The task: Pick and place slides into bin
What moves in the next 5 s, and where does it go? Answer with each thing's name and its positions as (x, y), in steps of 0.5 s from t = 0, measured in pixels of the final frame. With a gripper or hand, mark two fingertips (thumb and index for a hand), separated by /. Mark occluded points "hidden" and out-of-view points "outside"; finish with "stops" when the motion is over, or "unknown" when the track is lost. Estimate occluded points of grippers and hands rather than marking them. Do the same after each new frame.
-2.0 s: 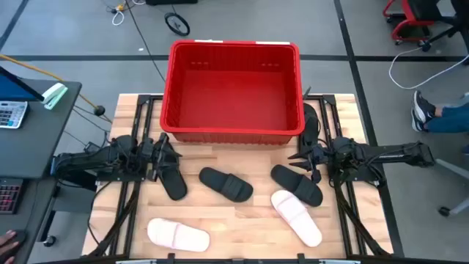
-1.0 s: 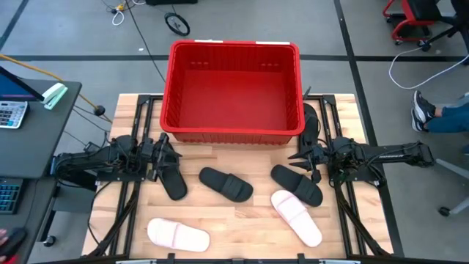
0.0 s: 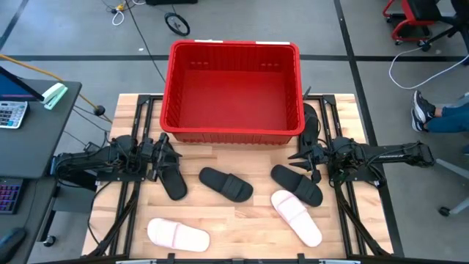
robot's left gripper: (182, 157)/(180, 165) (182, 157)/(180, 165) (182, 157)/(180, 165) (182, 157)/(179, 164) (181, 156)/(179, 164) (182, 153)/(180, 161) (181, 147)/(180, 155) (180, 142)/(179, 150) stops
robot's right gripper: (288, 164)/(287, 158) (288, 164)/(287, 158) (288, 164)/(287, 158) (297, 148)/(296, 142) (326, 136)/(325, 130) (312, 134)/(310, 129) (308, 126)/(307, 122) (266, 148)/(266, 144) (279, 177)/(282, 174) (305, 151)/(308, 149) (320, 146)/(327, 141)

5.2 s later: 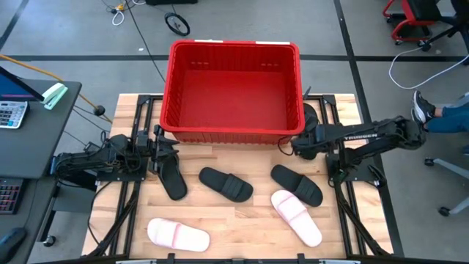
black flip-flop: (309, 131) (309, 131) (309, 131) (309, 131) (309, 131) (308, 132) (307, 137) (306, 142) (305, 144) (305, 144) (301, 150)
robot's right gripper: (320, 140)/(328, 135) (320, 137)/(327, 132) (322, 142)/(328, 136) (307, 150)/(313, 144) (305, 159)/(309, 152) (302, 160)/(306, 153) (302, 160)/(304, 157) (300, 164)/(300, 164) (298, 166)/(298, 166) (298, 160)/(303, 155) (294, 169)/(299, 166)

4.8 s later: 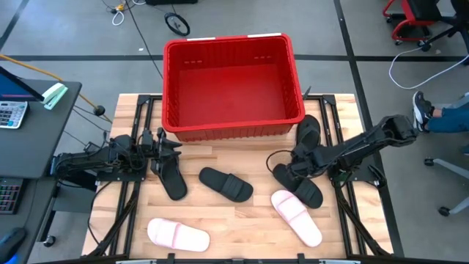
black flip-flop: (305, 144) (296, 161) (297, 153) (297, 153) (297, 154) (298, 155) (298, 155) (298, 155) (296, 158) (289, 166) (279, 178)
black slide: (298, 186) (289, 204) (289, 204) (289, 204) (289, 204) (289, 204) (289, 204) (289, 204) (288, 205) (287, 207) (286, 208)
pink slide: (296, 218) (298, 238) stops
robot's right gripper: (298, 165)/(304, 161) (290, 177)/(294, 173) (290, 167)/(295, 164) (301, 160)/(306, 157) (304, 152)/(310, 151) (302, 160)/(308, 160) (302, 163)/(308, 163) (307, 160)/(312, 161) (307, 159)/(311, 159) (303, 158)/(304, 158) (284, 174)/(284, 174)

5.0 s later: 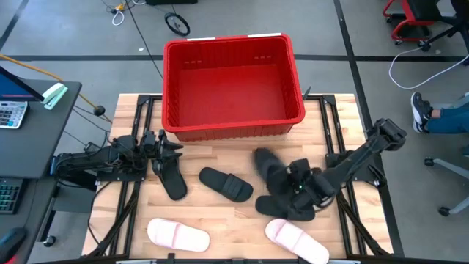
black flip-flop: (279, 178) (256, 142) (284, 72) (278, 83) (271, 94) (272, 100) (270, 103) stops
robot's left gripper: (183, 148)/(183, 154) (183, 147)/(182, 153) (183, 147)/(182, 153) (183, 147)/(182, 154) (183, 148)/(183, 154) (183, 148)/(183, 155) (183, 148)/(182, 155) (183, 151)/(182, 157) (182, 162)/(178, 166) (186, 167)/(185, 171) (183, 174)/(180, 180)
robot's right gripper: (284, 174)/(284, 174) (273, 129)/(273, 129) (292, 73)/(292, 73) (271, 78)/(271, 78) (274, 90)/(274, 90) (269, 94)/(274, 92) (266, 89)/(271, 87) (250, 167)/(253, 163) (243, 193)/(246, 189) (234, 178)/(237, 174) (234, 172)/(238, 168)

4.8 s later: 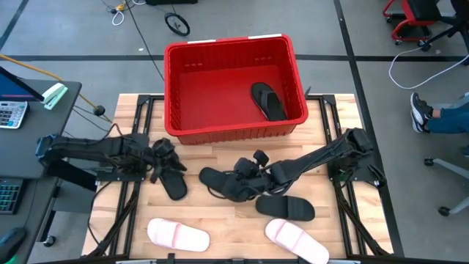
black flip-flop: (169, 170) (169, 170) (169, 170) (169, 170) (169, 170) (169, 170) (169, 169) (170, 172) (178, 185) (189, 152) (204, 90)
robot's left gripper: (186, 171)/(183, 176) (183, 180)/(181, 185) (180, 177)/(180, 185) (173, 163)/(179, 171) (172, 161)/(179, 166) (174, 166)/(181, 171) (177, 162)/(184, 166) (176, 164)/(181, 167) (189, 196)/(189, 196) (189, 163)/(189, 163) (218, 93)/(218, 93)
robot's right gripper: (234, 171)/(237, 167) (235, 177)/(238, 172) (235, 173)/(237, 169) (234, 169)/(237, 165) (234, 169)/(237, 165) (234, 169)/(237, 164) (234, 169)/(237, 164) (234, 169)/(237, 164) (234, 169)/(237, 164) (250, 205)/(252, 200) (256, 217)/(259, 212)

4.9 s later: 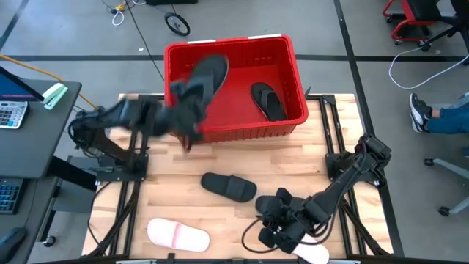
black flip-flop: (200, 89) (219, 93) (237, 96) (256, 100) (254, 100) (255, 102) (256, 106) stops
hand on the right: outside outside outside (243, 263)/(248, 255) (245, 258)/(247, 247) (246, 258)/(249, 246) (246, 261)/(252, 246) (249, 262)/(254, 254) (251, 263)/(256, 259) outside outside
robot's left gripper: (209, 101)/(209, 101) (245, 91)/(245, 91) (252, 102)/(252, 102) (258, 108)/(258, 108) (256, 105)/(256, 105) (260, 106)/(260, 107) (263, 105)/(262, 112) (265, 102)/(263, 113) (263, 94)/(260, 103) (252, 72)/(252, 84) (205, 114)/(208, 125)
robot's right gripper: (256, 216)/(258, 211) (257, 218)/(259, 213) (257, 217)/(259, 212) (280, 223)/(282, 218) (285, 217)/(287, 211) stops

